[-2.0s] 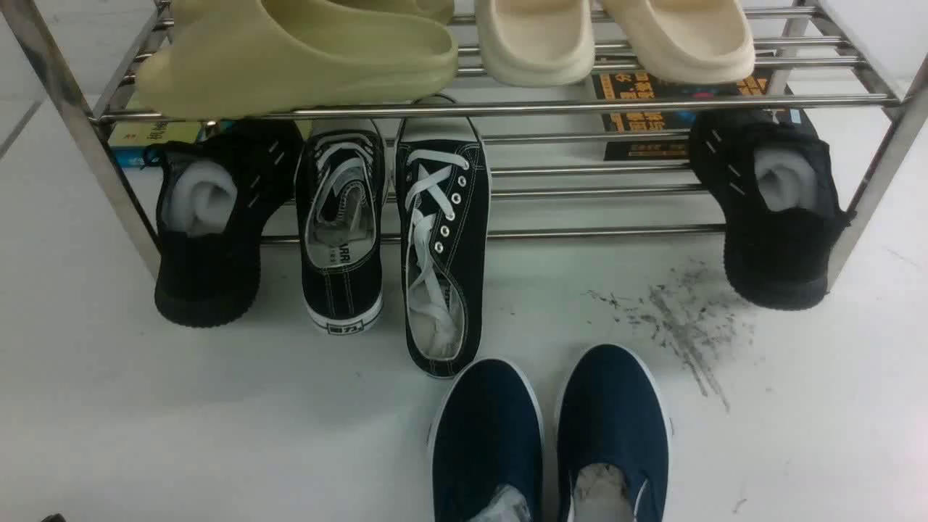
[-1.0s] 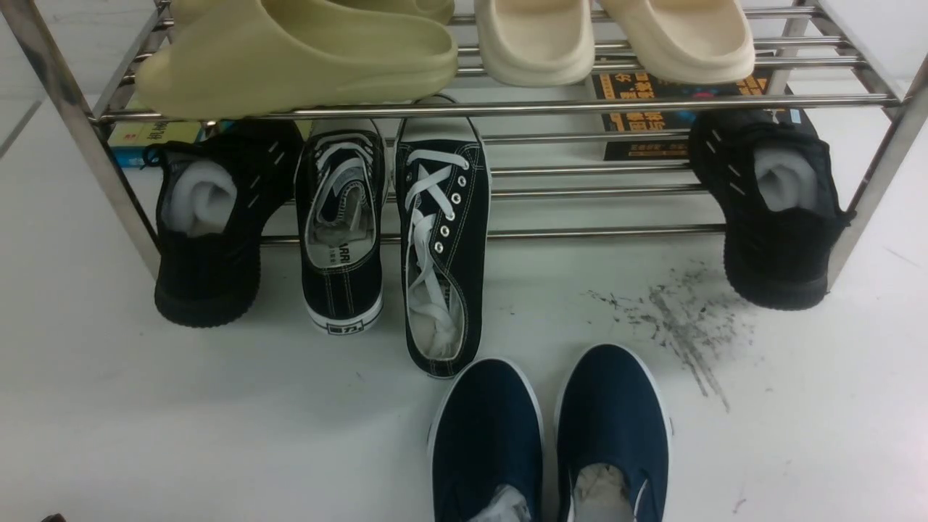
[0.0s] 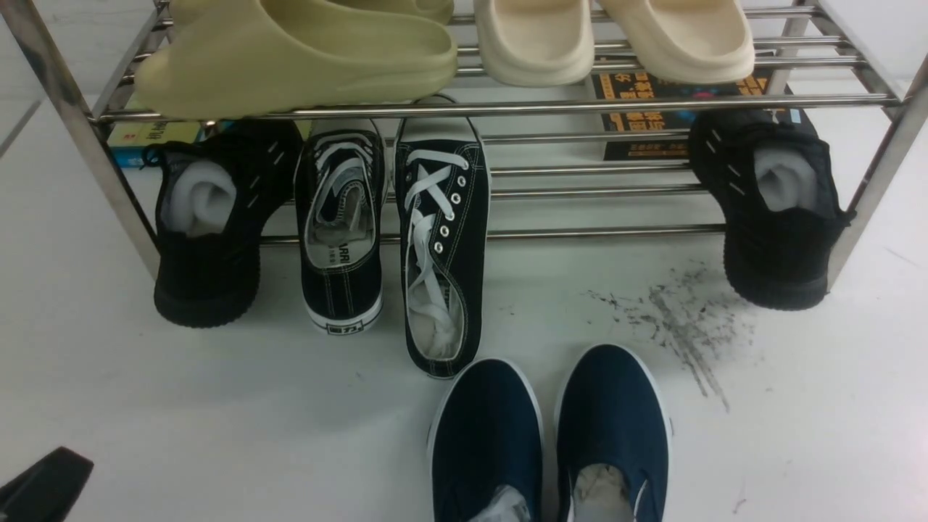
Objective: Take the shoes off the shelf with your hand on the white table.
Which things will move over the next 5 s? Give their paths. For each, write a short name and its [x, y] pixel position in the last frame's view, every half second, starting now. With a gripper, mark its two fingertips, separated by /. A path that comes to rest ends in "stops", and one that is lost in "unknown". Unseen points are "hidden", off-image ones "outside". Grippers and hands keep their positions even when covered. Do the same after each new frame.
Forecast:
black canvas sneaker with white laces: [341, 222] [341, 222] [341, 222] [341, 222] [341, 225] [344, 224] [306, 332] [277, 400] [260, 424] [211, 434] [208, 434]
robot's left gripper: [62, 480]/[67, 470] [26, 492]/[26, 492] [275, 353]/[280, 352] [291, 256]/[327, 242] [300, 268]/[337, 255] [317, 262]/[318, 262] [254, 320]/[256, 319] [194, 518]/[197, 517] outside outside outside

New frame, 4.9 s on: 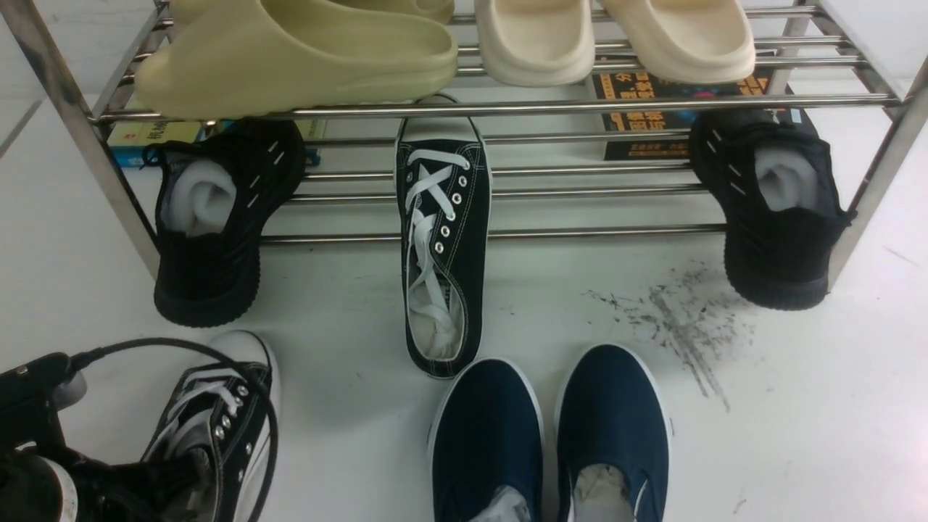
black canvas sneaker with white laces: [442, 238] [442, 238] [442, 238] [442, 238] [442, 238] [442, 238] [427, 238] [404, 244] [403, 258] [386, 328] [334, 414]
navy slip-on shoe: [486, 447] [486, 447] [486, 447] [486, 447] [486, 447] [486, 447] [464, 448] [433, 454] [439, 462] stops
robot's left gripper: outside [79, 486]/[140, 456] [298, 320]/[343, 302] [422, 295]/[468, 289] [409, 291]/[456, 291] [408, 303]/[450, 307] [407, 300]/[409, 300] [347, 275]/[350, 275] [387, 265]/[390, 265] [341, 365]/[344, 365] [241, 517]/[245, 516]

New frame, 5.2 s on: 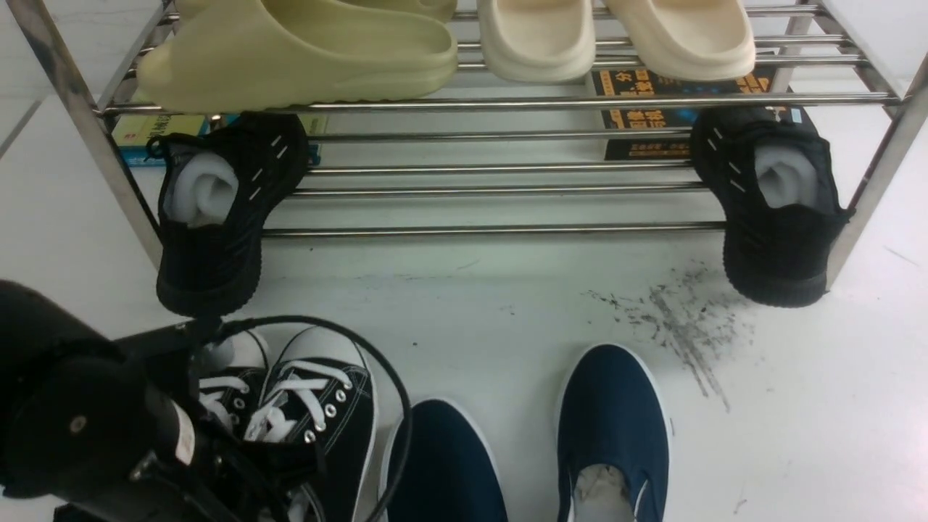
robot's left gripper: outside outside [202, 429]/[278, 412] [95, 378]/[95, 378] [117, 511]/[118, 511] [149, 488]/[151, 487] [164, 520]/[169, 520] [107, 519]/[114, 518] outside outside outside

